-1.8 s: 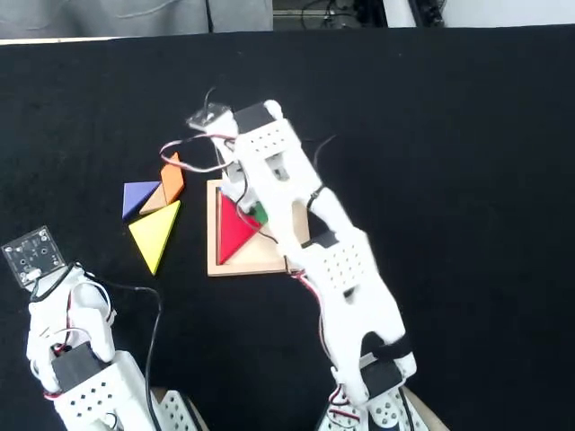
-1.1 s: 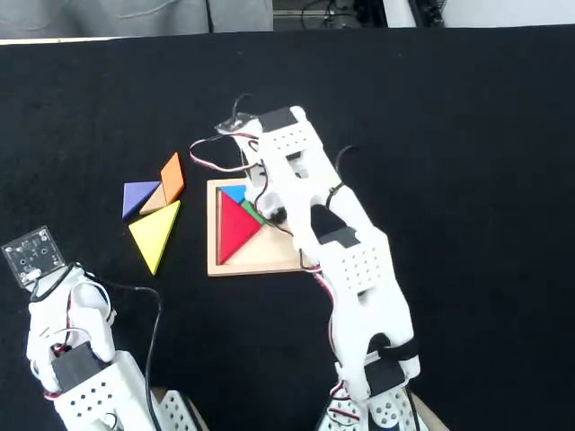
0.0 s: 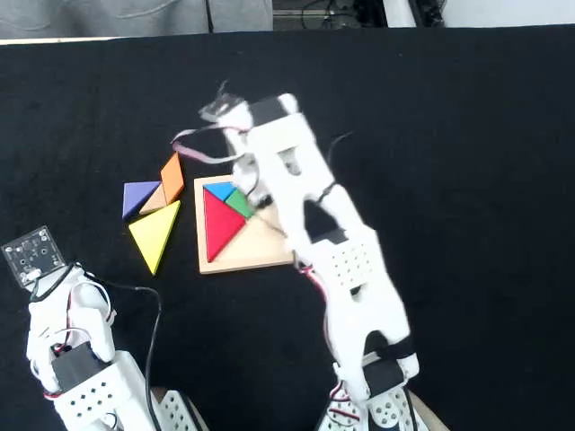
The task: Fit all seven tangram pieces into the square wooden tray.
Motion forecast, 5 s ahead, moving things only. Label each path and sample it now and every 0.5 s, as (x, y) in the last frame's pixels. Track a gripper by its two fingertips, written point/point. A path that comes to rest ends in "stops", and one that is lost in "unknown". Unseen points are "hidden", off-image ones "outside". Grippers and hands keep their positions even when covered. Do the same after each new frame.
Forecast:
left gripper: (83, 304)/(75, 307) (83, 304)/(75, 307) (83, 304)/(75, 307) (88, 301)/(81, 304) (88, 300)/(81, 304) (89, 300)/(82, 304) (89, 300)/(82, 304) (89, 300)/(82, 304) (89, 300)/(82, 304) (96, 278)/(86, 282) (107, 241)/(93, 245)
right gripper: (264, 204)/(275, 198) (270, 202)/(281, 197) (284, 181)/(296, 177) (286, 183)/(297, 179) (279, 183)/(290, 178) (271, 182)/(283, 177) (263, 190)/(275, 185) (262, 192)/(274, 187) (275, 186)/(287, 181) (298, 186)/(310, 183) (321, 195)/(333, 192)

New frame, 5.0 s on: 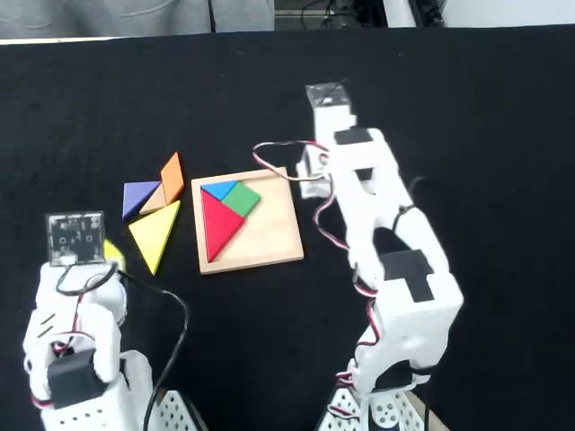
purple triangle: (137, 196) (137, 196) (137, 196) (137, 196) (137, 195) (137, 192) (137, 191) (136, 182) (154, 172) (204, 179) (253, 185)
left gripper: (107, 241)/(93, 245) (125, 206)/(104, 205) (139, 206)/(120, 194) (141, 202)/(124, 187) (141, 201)/(125, 184) (142, 205)/(127, 186) (142, 201)/(131, 184) (139, 193)/(131, 175) (153, 184)/(147, 165) (202, 190)/(199, 171) (250, 195)/(250, 177)
right gripper: (321, 195)/(333, 192) (328, 190)/(341, 188) (330, 189)/(342, 188) (330, 190)/(342, 188) (330, 190)/(342, 189) (330, 190)/(342, 189) (330, 190)/(342, 189) (330, 190)/(342, 189) (338, 190)/(350, 189) (358, 188)/(370, 189) (378, 186)/(390, 189)

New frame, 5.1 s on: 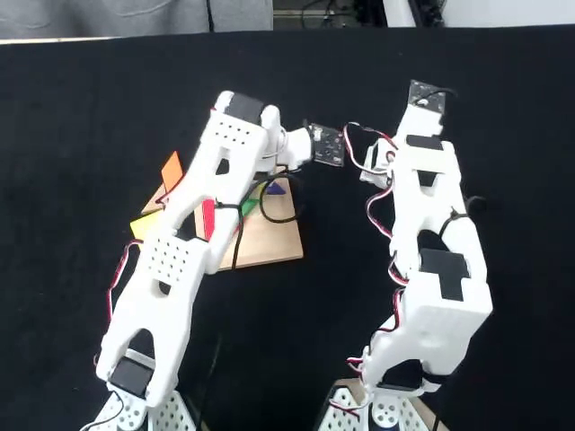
square wooden tray: (245, 218) (245, 218) (245, 218) (245, 218) (245, 218) (245, 218) (243, 219) (242, 220) (234, 223) (229, 224) (228, 224)
large red triangle: (218, 222) (218, 222) (218, 222) (218, 222) (218, 222) (218, 222) (216, 223) (215, 224) (207, 225) (203, 225) (202, 226)
small blue triangle: (220, 188) (220, 188) (220, 188) (220, 188) (220, 188) (220, 188) (219, 188) (217, 189) (211, 190) (206, 191) (204, 192)
green square: (241, 198) (241, 198) (241, 198) (241, 198) (241, 198) (240, 198) (239, 198) (237, 198) (230, 201) (226, 202) (225, 202)
left gripper: (260, 197)/(261, 179) (265, 197)/(265, 179) (268, 195)/(263, 177) (266, 195)/(262, 177) (265, 195)/(260, 178) (269, 192)/(260, 178) (281, 186)/(265, 178) (294, 181)/(269, 178) (290, 188)/(264, 179) (286, 192)/(261, 180) (281, 188)/(258, 177)

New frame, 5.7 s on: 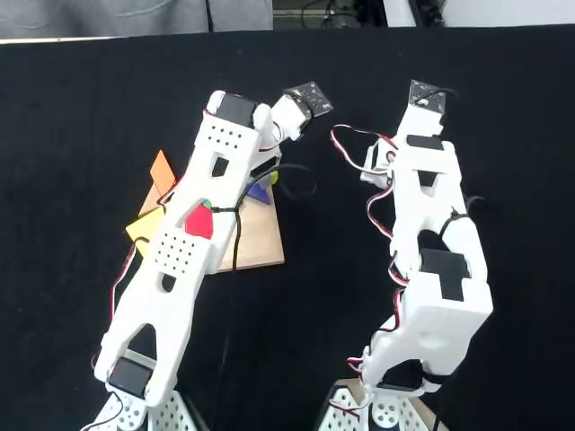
orange parallelogram: (163, 175) (163, 175) (163, 175) (163, 175) (163, 175) (163, 175) (163, 176) (161, 176) (162, 177) (160, 173) (173, 159)
left gripper: (275, 182)/(255, 174) (283, 179)/(263, 173) (277, 182)/(257, 175) (279, 133)/(258, 128) (167, 100)/(142, 101) (153, 148)/(125, 154) (164, 162)/(136, 178) (165, 163)/(141, 181) (169, 166)/(149, 181) (169, 163)/(149, 176) (185, 149)/(164, 160)

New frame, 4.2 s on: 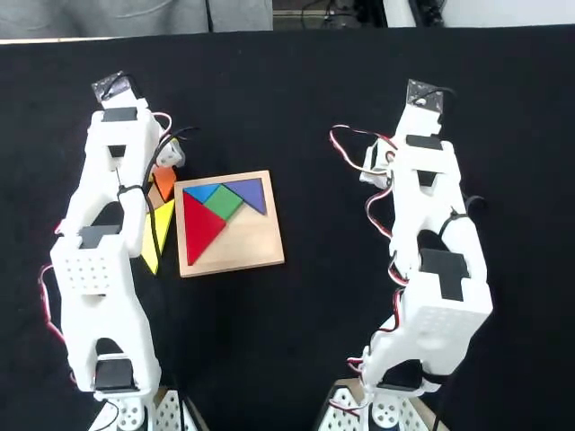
orange parallelogram: (163, 177) (157, 170) (209, 144) (329, 181) (344, 185) (339, 183) (339, 183) (339, 183) hidden (338, 186) hidden
left gripper: (172, 168)/(152, 181) (167, 160)/(147, 173) (224, 134)/(200, 139) (347, 177)/(322, 177) (361, 180)/(335, 181) (377, 133)/(341, 142) (173, 51)/(143, 58) (111, 184)/(88, 195) (123, 233)/(104, 242) (127, 239)/(110, 250) (128, 238)/(112, 250)
right gripper: (382, 186)/(394, 189) (382, 186)/(394, 189) (414, 182)/(427, 187) (506, 199)/(516, 208) (509, 201)/(519, 210) (505, 198)/(516, 207) (404, 187)/(419, 188) (324, 176)/(341, 173) (330, 199)/(349, 194) (327, 180)/(349, 174) (343, 206)/(364, 199)

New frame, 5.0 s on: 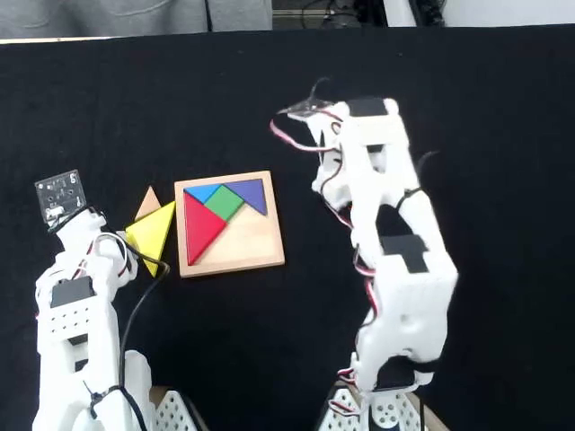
square wooden tray: (227, 223) (227, 223) (227, 223) (227, 223) (227, 223) (227, 223) (229, 223) (234, 223) (239, 224) stops
large red triangle: (200, 226) (200, 226) (200, 226) (200, 226) (200, 226) (200, 226) (202, 227) (207, 228) (212, 230) stops
small blue triangle: (202, 192) (202, 192) (202, 192) (202, 192) (202, 192) (202, 192) (203, 193) (206, 194) (209, 196) stops
green square: (224, 202) (224, 202) (224, 202) (224, 202) (224, 202) (224, 202) (225, 202) (228, 204) (232, 205) stops
orange parallelogram: hidden (348, 196) (351, 192) (330, 176) (301, 190) (279, 227) (270, 230) (268, 232) (266, 234) (273, 234) (280, 231)
right gripper: (343, 206)/(364, 199) (343, 192)/(367, 193) (342, 189)/(364, 190) (320, 174)/(342, 171) (291, 189)/(312, 181) (267, 228)/(286, 218) (258, 230)/(278, 220) (255, 233)/(275, 223) (252, 237)/(272, 226) (255, 230)/(277, 220) (262, 225)/(281, 215)

